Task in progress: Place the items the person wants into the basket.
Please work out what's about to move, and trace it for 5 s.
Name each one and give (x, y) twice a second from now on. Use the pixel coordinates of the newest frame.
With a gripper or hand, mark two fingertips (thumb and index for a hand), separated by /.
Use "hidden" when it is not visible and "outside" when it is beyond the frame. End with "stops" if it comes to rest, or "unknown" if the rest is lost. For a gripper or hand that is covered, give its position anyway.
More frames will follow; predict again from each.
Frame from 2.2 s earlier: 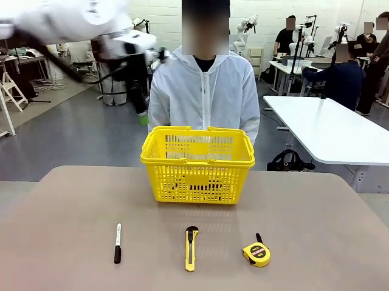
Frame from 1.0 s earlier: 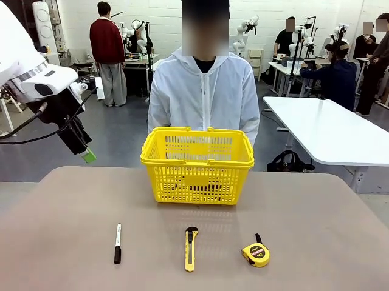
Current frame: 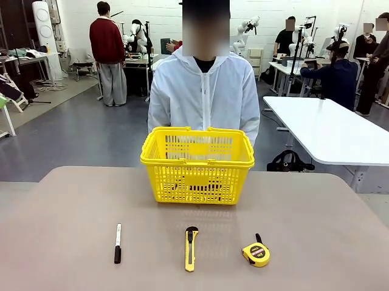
robot's left gripper: (4, 105)/(21, 98) (4, 104)/(18, 98) (3, 104)/(18, 98) (3, 104)/(17, 98) (3, 104)/(17, 99) (6, 104)/(19, 99) (91, 116)/(83, 114) (93, 117)/(84, 115) (103, 122)/(90, 120) (95, 118)/(84, 115) (93, 117)/(83, 115)

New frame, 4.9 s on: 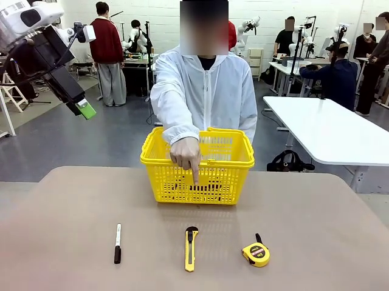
yellow utility knife: (191, 249) (191, 249) (191, 249) (191, 249) (191, 249) (191, 249) (191, 249) (191, 249) (191, 249) (194, 249) (195, 238)
human hand: (198, 165)/(196, 185) (201, 165)/(199, 184) (201, 164)/(200, 183) (206, 123)/(207, 135) outside outside outside outside outside outside outside
robot's left gripper: (91, 116)/(82, 114) (145, 152)/(120, 146) (171, 196)/(139, 189) (191, 195)/(159, 192) (190, 195)/(158, 192) (203, 221)/(170, 219) (208, 246)/(175, 243) (209, 256)/(177, 252) (205, 257)/(183, 255) (200, 260)/(189, 258) (202, 259)/(192, 258)

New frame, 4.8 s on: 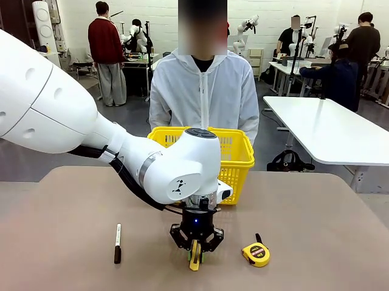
yellow utility knife: (196, 249) (192, 222) (187, 196) (185, 178) (185, 173) (182, 155) (182, 137) (188, 144) (187, 147) (185, 159) (183, 171)
robot's left gripper: (202, 259)/(192, 258) (201, 259)/(191, 257) (192, 217)/(182, 215) (188, 183)/(177, 181) (188, 183)/(177, 182) (178, 152)/(170, 150) (176, 144)/(171, 141) (182, 150)/(177, 147) (182, 151)/(177, 148) (184, 158)/(179, 155) (186, 163)/(179, 160)

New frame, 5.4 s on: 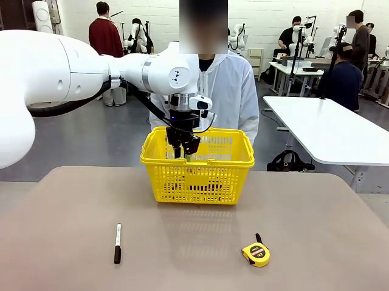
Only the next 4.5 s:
robot's left gripper: (187, 164)/(178, 158) (190, 164)/(175, 155) (182, 141)/(164, 133) (125, 143)/(107, 134) (99, 174)/(82, 163) (100, 174)/(83, 162) (83, 159)/(70, 148) outside outside outside

